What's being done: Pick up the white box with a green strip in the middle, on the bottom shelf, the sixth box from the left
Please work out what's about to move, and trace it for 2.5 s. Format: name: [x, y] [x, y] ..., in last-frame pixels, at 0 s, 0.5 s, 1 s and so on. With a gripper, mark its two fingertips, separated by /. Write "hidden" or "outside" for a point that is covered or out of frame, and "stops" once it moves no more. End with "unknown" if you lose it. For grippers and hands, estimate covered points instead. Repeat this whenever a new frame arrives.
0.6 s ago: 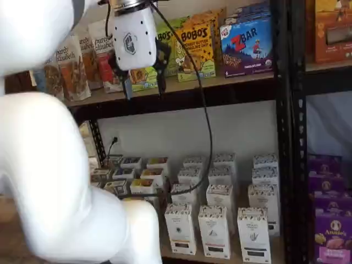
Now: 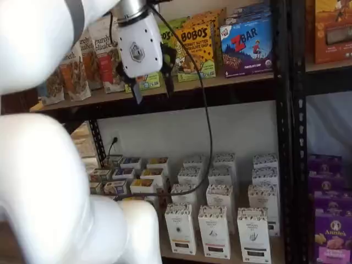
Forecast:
gripper: [140, 98]/[169, 91] [159, 124]/[187, 120] [182, 162]/[209, 159] [200, 188]/[226, 185] [205, 198]/[230, 197] [209, 202]/[233, 201]

